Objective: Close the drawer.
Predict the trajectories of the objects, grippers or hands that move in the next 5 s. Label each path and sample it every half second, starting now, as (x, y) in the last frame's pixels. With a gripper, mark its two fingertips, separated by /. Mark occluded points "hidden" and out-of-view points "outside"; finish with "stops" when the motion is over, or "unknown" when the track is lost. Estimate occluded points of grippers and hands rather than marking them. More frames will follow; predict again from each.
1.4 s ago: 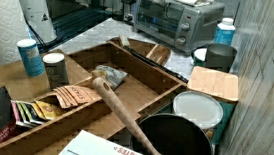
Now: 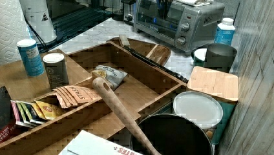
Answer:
wooden drawer with black handle: (122, 79) (122, 79) (122, 79) (122, 79) (122, 79) (122, 79) (112, 84) (99, 91) (81, 101) (74, 105) (74, 105)
black robot gripper: (162, 19)/(165, 20) (162, 33)/(165, 35) (161, 48)/(165, 49) (160, 56)/(164, 57) (158, 60)/(161, 61) (156, 63)/(159, 64) (146, 68)/(149, 70) (134, 74)/(137, 76) (117, 82)/(120, 84) (110, 86)/(113, 88) (110, 86)/(113, 88)

